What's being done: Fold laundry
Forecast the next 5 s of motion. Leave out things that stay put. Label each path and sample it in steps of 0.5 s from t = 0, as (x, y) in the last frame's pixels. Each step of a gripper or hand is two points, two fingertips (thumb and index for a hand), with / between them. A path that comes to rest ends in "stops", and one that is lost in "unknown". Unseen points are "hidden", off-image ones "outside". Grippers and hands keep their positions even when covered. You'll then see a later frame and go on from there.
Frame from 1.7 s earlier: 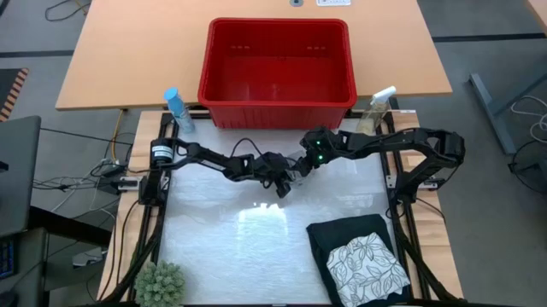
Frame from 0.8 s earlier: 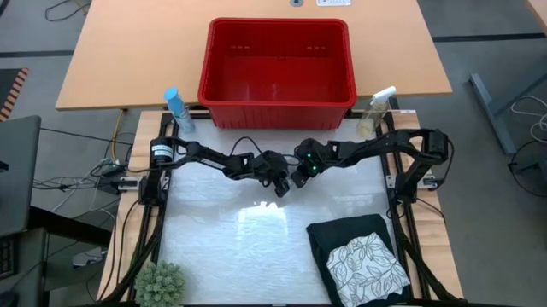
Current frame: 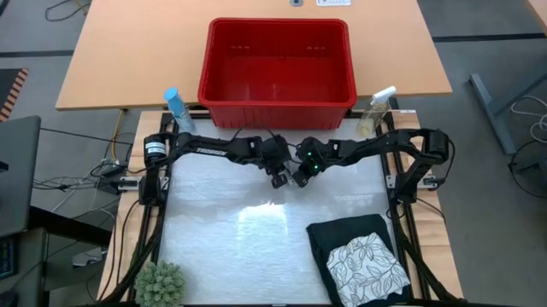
small grey cloth: (292, 172) (294, 173) (295, 174) (296, 174) (298, 175) (301, 177) (303, 199) (318, 230) (350, 254) (367, 262) (371, 262)
robot's left gripper: (286, 167)/(286, 167) (298, 166)/(298, 166) (295, 177)/(295, 177) (294, 177)/(294, 177) (292, 179)/(292, 179) (279, 171)/(279, 171) (277, 165)/(277, 165) (276, 166)/(276, 166) (278, 165)/(278, 165) (278, 165)/(278, 165) (291, 170)/(291, 171)
robot's right gripper: (295, 175)/(295, 175) (307, 166)/(308, 165) (308, 171)/(316, 165) (301, 176)/(309, 170) (307, 175)/(307, 175) (309, 178)/(310, 177) (309, 194)/(309, 194) (324, 232)/(324, 232) (358, 261)/(359, 261) (382, 263)/(385, 262) (382, 265)/(390, 260)

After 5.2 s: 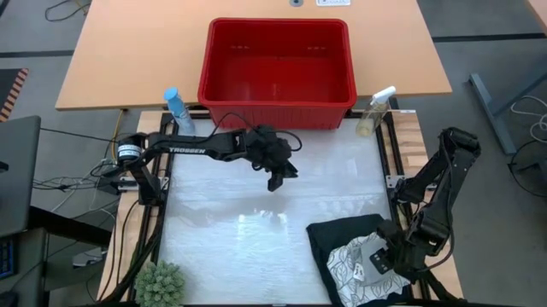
small grey cloth: (372, 262) (372, 262) (372, 261) (373, 261) (372, 262) (371, 263) (348, 225) (330, 206) (317, 200) (315, 188) (310, 171)
white leaf-patterned cloth: (367, 269) (367, 269) (367, 269) (367, 269) (366, 269) (365, 269) (342, 238) (322, 221) (310, 214) (308, 201) (303, 184)
black folded garment: (357, 262) (357, 262) (357, 262) (357, 262) (356, 262) (354, 262) (332, 232) (313, 214) (300, 209) (296, 200) (290, 182)
robot's left gripper: (297, 172)/(297, 175) (305, 186)/(304, 196) (327, 210)/(326, 220) (332, 215)/(332, 226) (330, 224)/(330, 235) (324, 233)/(324, 234) (303, 197)/(303, 197) (281, 186)/(281, 186) (270, 189)/(270, 189) (262, 190)/(262, 190) (260, 156)/(261, 156)
robot's right gripper: (382, 263)/(392, 256) (381, 258)/(392, 251) (378, 256)/(389, 249) (375, 255)/(386, 248) (374, 256)/(385, 249) (372, 254)/(383, 248) (369, 227)/(382, 224) (350, 229)/(363, 229) (331, 244)/(343, 245) (328, 212)/(340, 211) (318, 199)/(329, 196)

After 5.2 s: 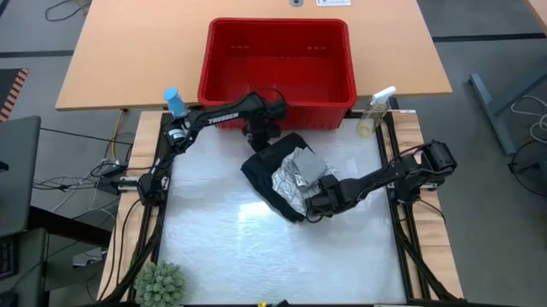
small grey cloth: (309, 167) (309, 167) (309, 167) (308, 169) (301, 177) (295, 185) (290, 185) (287, 185) stops
white leaf-patterned cloth: (303, 181) (302, 181) (302, 181) (301, 182) (299, 191) (297, 199) (295, 197) (292, 197) (291, 197) stops
black folded garment: (289, 177) (289, 177) (290, 177) (290, 179) (287, 190) (284, 200) (282, 200) (280, 200) (279, 200) (274, 200) (273, 200)
robot's left gripper: (261, 156)/(264, 160) (268, 148)/(275, 156) (280, 146)/(285, 155) (271, 152)/(271, 152) (264, 177)/(264, 177) (258, 202)/(258, 202) (241, 193)/(247, 196) (245, 194)/(255, 197) (242, 195)/(252, 197) stops

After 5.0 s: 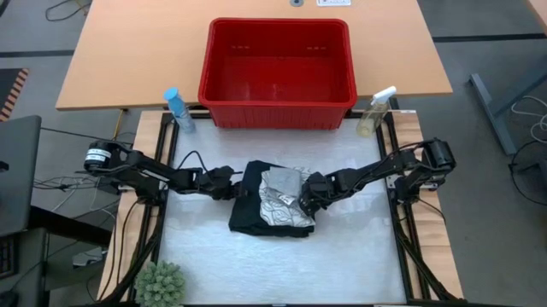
small grey cloth: (284, 184) (285, 183) (285, 183) (285, 183) (282, 183) (279, 183) (277, 182) (274, 176) (273, 146) (272, 117) (259, 78)
white leaf-patterned cloth: (287, 197) (288, 197) (288, 197) (288, 197) (285, 197) (283, 197) (284, 196) (284, 189) (284, 159) (283, 130) (273, 89)
black folded garment: (273, 200) (275, 199) (275, 199) (275, 199) (272, 199) (271, 199) (272, 199) (273, 194) (273, 164) (273, 135) (263, 92)
robot's left gripper: (244, 195)/(252, 194) (244, 196)/(251, 195) (244, 195)/(251, 194) (245, 195)/(253, 194) (245, 195)/(253, 193) (247, 196)/(251, 196) (253, 195)/(254, 195) (264, 195)/(265, 195) (265, 173)/(266, 173) (260, 130)/(261, 129) (244, 84)/(244, 83)
robot's right gripper: (309, 203)/(319, 197) (313, 204)/(323, 204) (318, 197)/(324, 200) (310, 203)/(317, 206) (297, 202)/(307, 204) (293, 205)/(296, 205) (294, 199)/(298, 199) (290, 193)/(294, 192) (293, 174)/(297, 173) (288, 133)/(292, 132) (277, 89)/(281, 89)

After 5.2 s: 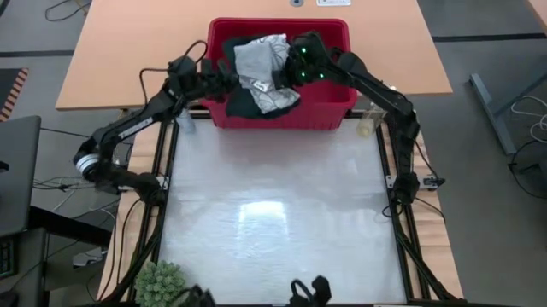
small grey cloth: (255, 65) (272, 42) (279, 39) (277, 54) (278, 59) stops
white leaf-patterned cloth: (270, 75) (284, 53) (288, 50) (285, 65) (285, 71) stops
black folded garment: (260, 78) (274, 55) (280, 53) (277, 69) (277, 75) stops
hand on the left: outside (236, 282)/(221, 283) (251, 241)/(237, 243) (251, 235)/(237, 237) (251, 230)/(237, 233) (247, 225)/(231, 230) (238, 227)/(223, 231) (211, 240)/(197, 243) (174, 263)/(161, 263) outside outside
hand on the right: outside (315, 283)/(327, 281) (317, 247)/(330, 242) (308, 245)/(325, 239) (307, 241)/(326, 236) (310, 238)/(331, 234) (318, 242)/(340, 237) (327, 246)/(349, 241) outside outside outside
robot's left gripper: (245, 74)/(245, 73) (261, 43)/(262, 42) (264, 49)/(265, 48) (258, 73)/(259, 71) (255, 71)/(259, 68) (255, 66)/(261, 59) (252, 58)/(258, 51) (246, 30)/(251, 25) outside/(214, 9) (190, 60)/(194, 76) (171, 114)/(170, 127)
robot's right gripper: (274, 81)/(278, 80) (293, 49)/(297, 49) (292, 57)/(295, 57) (289, 77)/(292, 77) (292, 74)/(303, 76) (294, 67)/(306, 70) (296, 58)/(308, 60) (305, 36)/(316, 34) (340, 23)/(351, 11) (345, 105)/(338, 85) (337, 151)/(331, 130)

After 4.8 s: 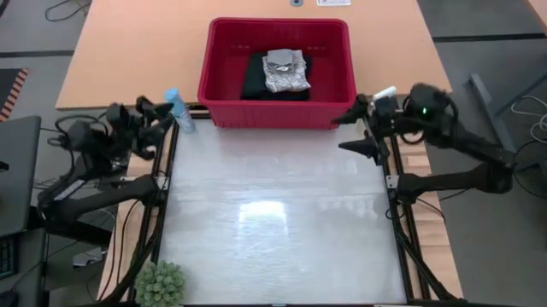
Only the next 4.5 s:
robot's left gripper: (174, 102)/(174, 116) (179, 129)/(178, 143) (198, 143)/(197, 155) (212, 165)/(209, 177) (214, 174)/(211, 186) (218, 187)/(215, 199) stops
robot's right gripper: (337, 140)/(330, 117) (342, 170)/(336, 150) (339, 180)/(336, 162) (343, 183)/(340, 165) (338, 188)/(336, 169) (336, 194)/(335, 176) stops

